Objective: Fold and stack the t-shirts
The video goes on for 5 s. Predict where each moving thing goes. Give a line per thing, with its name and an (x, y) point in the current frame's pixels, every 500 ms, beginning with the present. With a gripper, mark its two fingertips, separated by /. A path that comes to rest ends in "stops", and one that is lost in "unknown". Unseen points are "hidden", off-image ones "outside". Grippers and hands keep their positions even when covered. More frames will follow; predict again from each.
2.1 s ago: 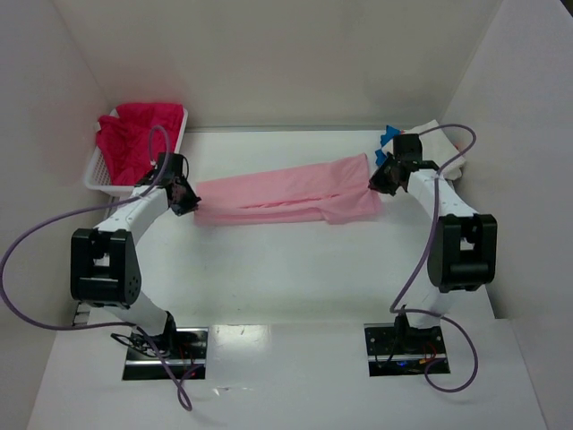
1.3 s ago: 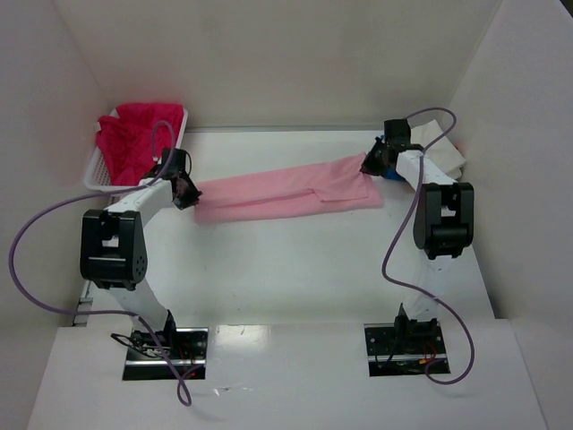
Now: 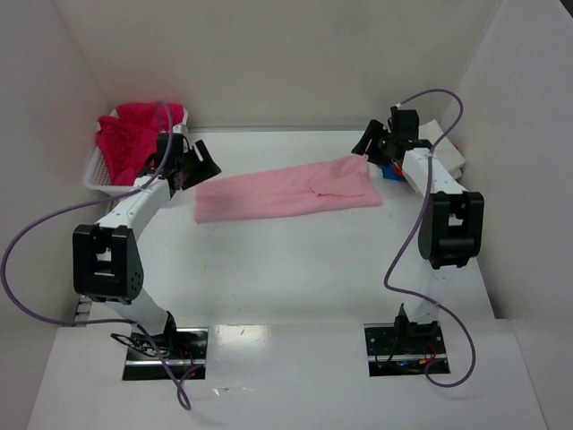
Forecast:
robot's left gripper: (203, 179)/(221, 171) (226, 201)/(244, 196) (222, 209)/(241, 204) (218, 215)/(237, 210) (218, 215)/(237, 209) (219, 214)/(238, 209) (219, 214)/(238, 209) (219, 215)/(238, 209) (218, 215)/(237, 209) (214, 218)/(234, 213) (228, 242)/(249, 241)
robot's right gripper: (353, 152)/(367, 160) (351, 184)/(366, 191) (353, 193)/(363, 198) (353, 186)/(353, 186) (345, 147)/(348, 149) (344, 152)/(353, 157) (338, 191)/(338, 191) (329, 184)/(329, 184) (329, 182)/(329, 182) (337, 186)/(338, 186) (340, 181)/(340, 181)

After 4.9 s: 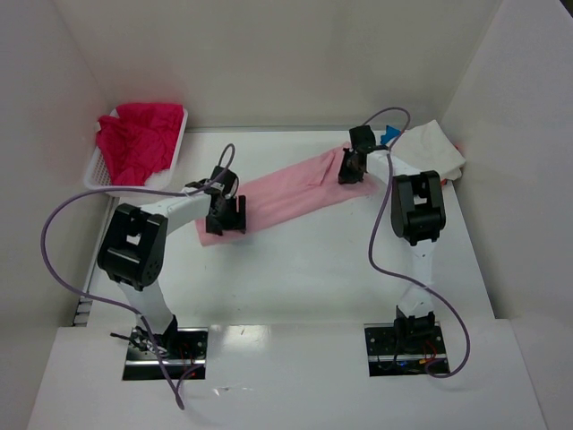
pink t-shirt: (286, 193) (282, 211) (269, 224) (269, 224) (268, 223) (267, 220) stops
robot's left gripper: (223, 235)/(244, 233) (259, 274)/(279, 276) (280, 279)/(298, 284) (255, 242)/(277, 243) (242, 270)/(264, 272) (249, 277)/(270, 280) (255, 256)/(277, 259) (243, 178)/(264, 175) (257, 169)/(275, 166) (279, 162)/(296, 159) (276, 172)/(293, 169)
robot's right gripper: (340, 182)/(341, 182) (325, 172)/(326, 172) (291, 169)/(292, 169) (296, 154)/(298, 154) (303, 187)/(304, 188) (295, 176)/(296, 177) (291, 171)/(303, 173) (315, 172)/(318, 172) (291, 225)/(291, 225) (288, 238)/(288, 238) (288, 239)/(288, 239)

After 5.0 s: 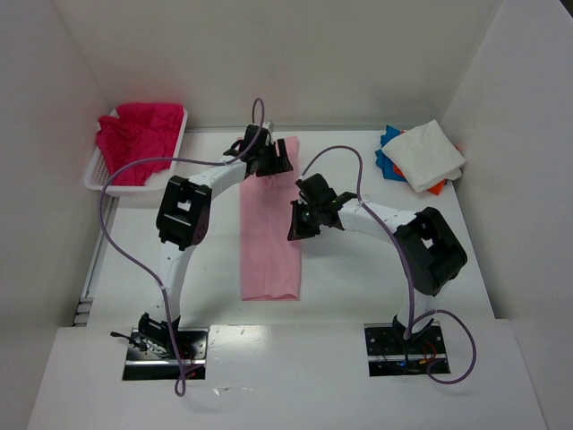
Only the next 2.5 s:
robot's left gripper: (275, 172)/(292, 169) (261, 179)/(278, 176) (246, 174)/(265, 169) (262, 170)/(277, 166) (258, 187)/(274, 183) (244, 178)/(264, 173)

